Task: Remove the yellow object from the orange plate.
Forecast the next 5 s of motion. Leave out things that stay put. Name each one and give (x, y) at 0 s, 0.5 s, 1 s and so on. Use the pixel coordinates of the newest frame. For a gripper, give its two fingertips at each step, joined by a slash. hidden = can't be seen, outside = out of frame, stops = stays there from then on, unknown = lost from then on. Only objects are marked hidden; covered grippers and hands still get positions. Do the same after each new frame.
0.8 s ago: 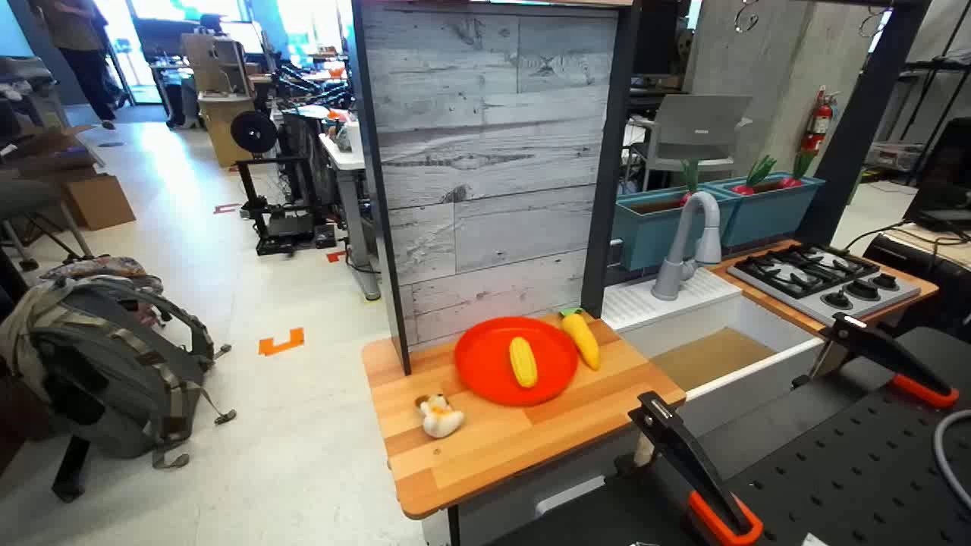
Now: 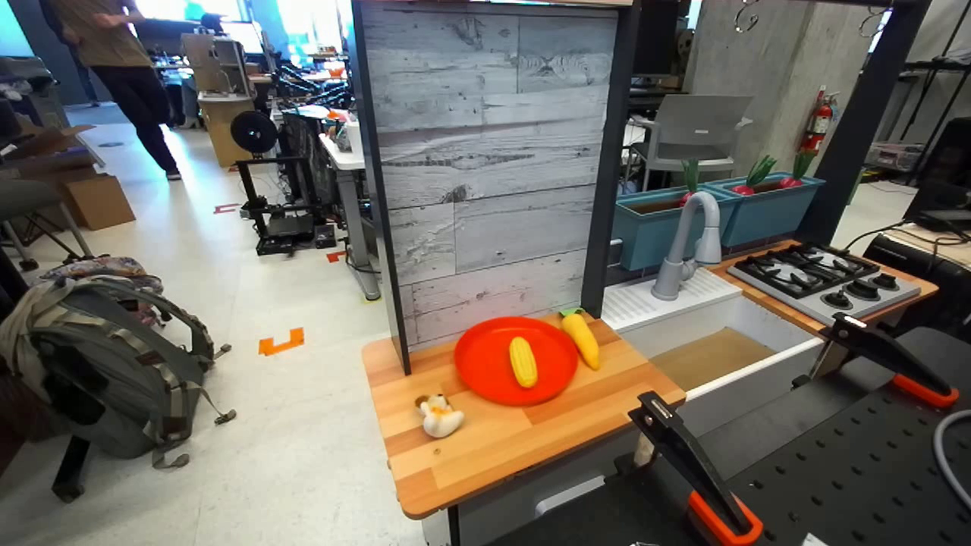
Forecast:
gripper: outside outside outside outside outside outside outside/(931, 19) (799, 153)/(737, 133) (670, 236)/(603, 222) (594, 305)/(532, 297) (554, 352)/(495, 348)

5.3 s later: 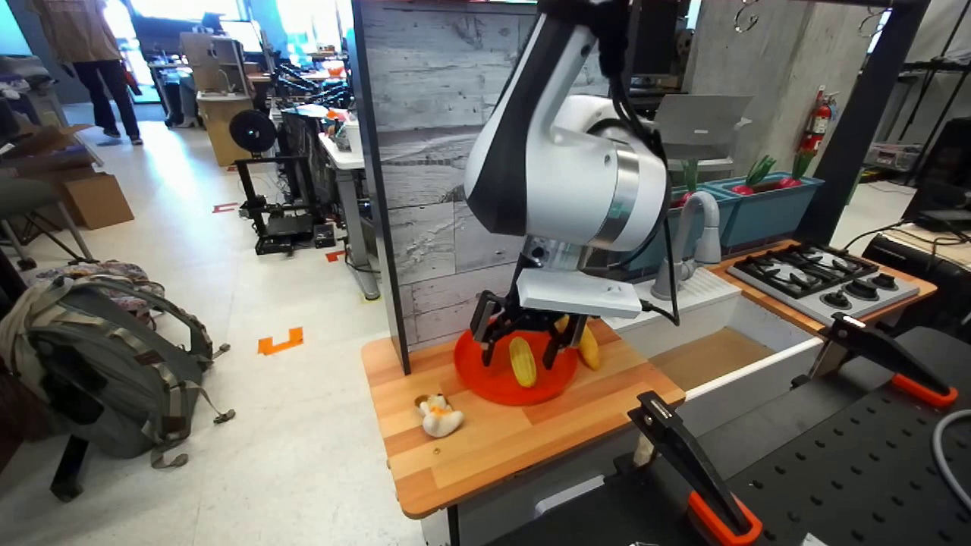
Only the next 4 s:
yellow toy corn cob: (522, 362) (516, 361) (517, 344) (584, 326) (640, 327) (655, 349) (652, 371) stops
gripper: (544, 366)/(488, 364) (524, 367)/(498, 367) (521, 348)/(504, 348) (583, 330)/(567, 330) (651, 325)/(636, 324) (661, 359)/(645, 358) (654, 375)/(635, 374) (662, 363)/(615, 361) (658, 357)/(607, 355)

